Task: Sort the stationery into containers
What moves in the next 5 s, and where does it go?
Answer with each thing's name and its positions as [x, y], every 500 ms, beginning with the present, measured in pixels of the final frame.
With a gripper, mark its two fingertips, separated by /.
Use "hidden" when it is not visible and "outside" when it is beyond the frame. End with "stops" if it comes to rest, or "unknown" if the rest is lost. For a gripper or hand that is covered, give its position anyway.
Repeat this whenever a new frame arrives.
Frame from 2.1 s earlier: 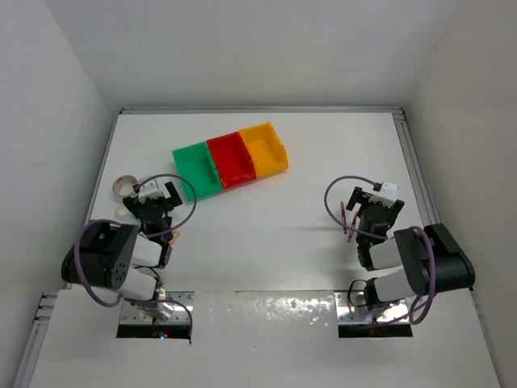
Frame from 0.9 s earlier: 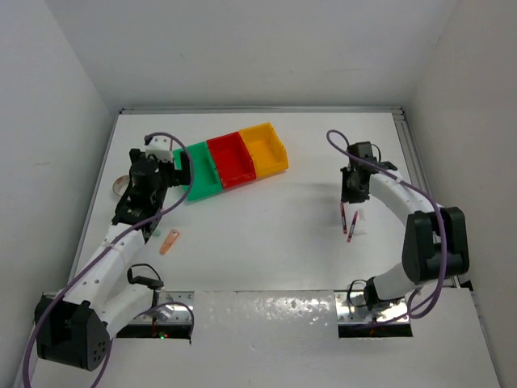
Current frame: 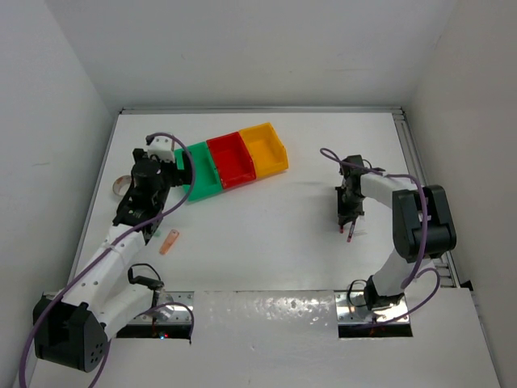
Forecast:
red pen: [342, 217] [286, 176] [253, 168] [243, 167] [241, 169] [235, 171] [223, 171] [217, 171] stops
robot's left gripper: [160, 160]/[190, 162] [215, 165]/[228, 173] [236, 170]/[244, 177] [243, 168]/[246, 172] [243, 167]/[245, 168] [243, 167]/[244, 167] [232, 170]/[232, 170] [224, 171]/[225, 171] [222, 170]/[223, 171] stops
robot's right gripper: [342, 222]/[342, 222] [285, 182]/[285, 182] [247, 173]/[247, 173] [242, 174]/[242, 174] [240, 177]/[240, 177] [238, 179]/[238, 179] [286, 174]/[290, 174] [362, 219]/[372, 230] [372, 204]/[374, 206] [367, 212]/[371, 213] [363, 215]/[367, 215]

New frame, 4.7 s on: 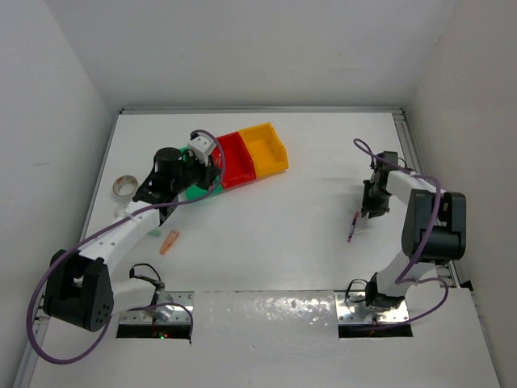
red pen: [214, 171] [214, 171] [214, 171] [226, 165] [244, 162] [249, 160] [250, 158] [250, 158] [249, 161] [248, 165] [246, 159]
clear pen cap: [361, 215] [362, 214] [365, 212] [336, 162] [273, 126] [253, 123] [252, 126] [253, 131] [253, 136] [252, 143] [249, 139]
robot's left gripper: [220, 168]/[221, 169] [219, 168]/[219, 168] [218, 167]/[219, 168] [229, 169]/[230, 170] [254, 160]/[254, 160] [256, 156]/[257, 156] [255, 156]/[256, 156] [255, 156]/[255, 156] [254, 157]/[255, 158] [253, 163]/[254, 163] [253, 166]/[253, 166]
robot's right gripper: [364, 215]/[368, 216] [363, 215]/[367, 216] [366, 212]/[366, 212] [354, 159]/[354, 159] [265, 123]/[265, 123] [250, 121]/[250, 121] [252, 128]/[252, 128] [252, 130]/[252, 130] [252, 136]/[253, 136] [251, 147]/[251, 147] [253, 152]/[253, 152]

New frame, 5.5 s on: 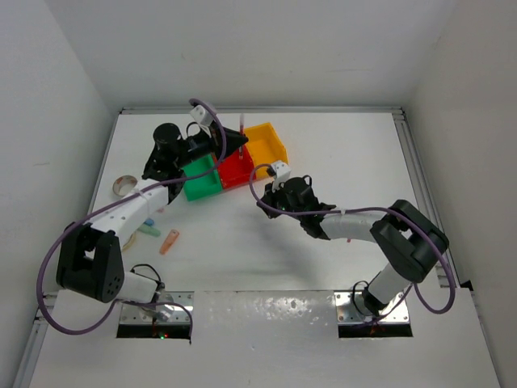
red pen: [242, 140] [242, 143] [245, 154] [247, 158] [248, 164] [248, 169] [248, 168] [247, 167] [255, 164] [261, 149] [266, 153]
clear pen cap: [242, 121] [243, 124] hidden hidden [250, 145] [250, 150] [250, 150] [250, 149] [254, 149] hidden hidden
robot's left gripper: [247, 137]/[247, 138] [247, 141]/[247, 142] [253, 156]/[253, 157] [253, 158]/[254, 159] [252, 161]/[253, 162] [252, 166]/[253, 166] [252, 169]/[253, 169] [253, 166]/[253, 167] [245, 152]/[259, 170] [218, 146]/[238, 161] [210, 151]/[231, 164]
robot's right gripper: [258, 202]/[258, 202] [265, 175]/[277, 169] [246, 133]/[258, 123] [245, 136]/[247, 135] [245, 142]/[246, 141] [246, 147]/[248, 146] [244, 148]/[245, 147] [244, 153]/[245, 152] [252, 151]/[253, 151] [259, 118]/[260, 118] [261, 143]/[262, 142]

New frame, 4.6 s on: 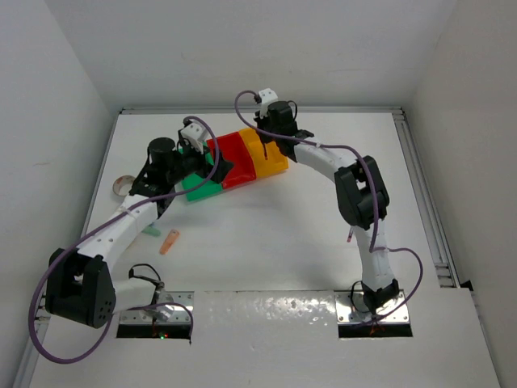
red pen: [263, 145] [267, 155] [268, 158] [270, 158] [270, 158] [270, 158] [270, 158] [270, 158] [270, 158] hidden hidden
pink pen: [352, 226] [352, 226] [352, 226] [352, 226] [352, 226] [352, 226] [353, 225] [324, 200] [245, 157] [239, 158] [230, 158]
robot's left gripper: [212, 150]/[233, 163] [210, 151]/[231, 164] [209, 149]/[231, 162] [209, 147]/[231, 161] [210, 147]/[232, 160] [212, 152]/[233, 165] [211, 152]/[233, 165] [216, 154]/[236, 168] [239, 161]/[252, 177] [242, 162]/[245, 164] [239, 161]/[239, 162]
robot's right gripper: [259, 129]/[260, 128] [261, 142]/[261, 142] [260, 144]/[266, 142] [260, 143]/[267, 141] [324, 141]/[334, 142] [355, 215]/[360, 217] [354, 220]/[357, 222] [336, 208]/[336, 208] [245, 151]/[245, 151] [238, 152]/[238, 152] [244, 159]/[256, 158]

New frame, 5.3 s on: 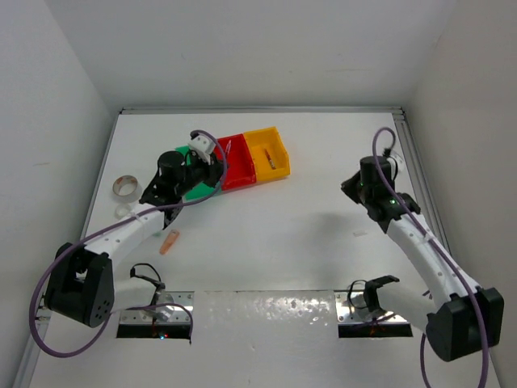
pink pen: [225, 158] [222, 161] [220, 162] [220, 162] [235, 168] [240, 168] [241, 168] [240, 168] [238, 167] stops
clear pen cap: [359, 233] [359, 232] [358, 231] [356, 228] [309, 156] [271, 134] [271, 145] hidden hidden hidden [320, 238]
robot's left gripper: [227, 164]/[228, 164] [225, 167]/[226, 168] [223, 167]/[224, 168] [222, 167]/[223, 168] [239, 174]/[239, 174] [245, 172]/[245, 173] [245, 172]/[245, 172] [242, 172]/[242, 172] [240, 171]/[241, 171] stops
robot's right gripper: [343, 183]/[345, 185] [359, 224]/[367, 235] [360, 230]/[364, 235] [360, 228]/[360, 228] [305, 143]/[305, 143] [269, 134]/[269, 134] [269, 145]/[269, 145] [304, 210]/[304, 210] [316, 235]/[317, 232] [313, 191]/[336, 192] [314, 221]/[318, 238]

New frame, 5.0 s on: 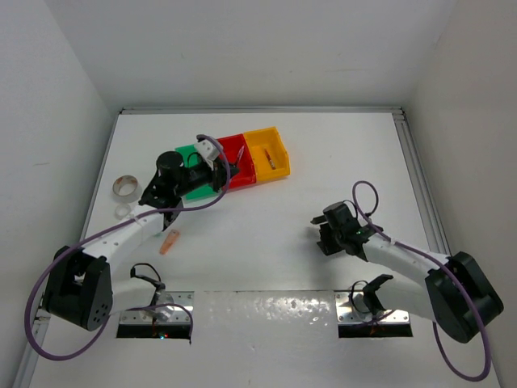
pink pen: [237, 164] [235, 164] [232, 162] [229, 160] [228, 161] [223, 157] [223, 159] [236, 158] [245, 156] stops
clear pen cap: [320, 238] [318, 232] [331, 224] hidden [323, 227] [324, 226] [314, 195] [281, 142] [255, 114] [249, 122] [250, 122]
robot's left gripper: [239, 168]/[239, 168] [238, 168]/[238, 169] [234, 166]/[235, 167] [231, 164]/[232, 165] [230, 166]/[231, 166] [225, 161]/[226, 162] [225, 161]/[225, 162] [242, 160]/[243, 161] [250, 161]/[250, 161] stops
robot's right gripper: [313, 223]/[318, 241] [317, 221]/[318, 233] [332, 222]/[332, 226] [334, 211]/[340, 223] [321, 217]/[327, 229] [321, 223]/[321, 224] [320, 209]/[320, 209] [281, 102]/[281, 102] [252, 113]/[252, 113] [251, 119]/[251, 119] [250, 120]/[250, 120]

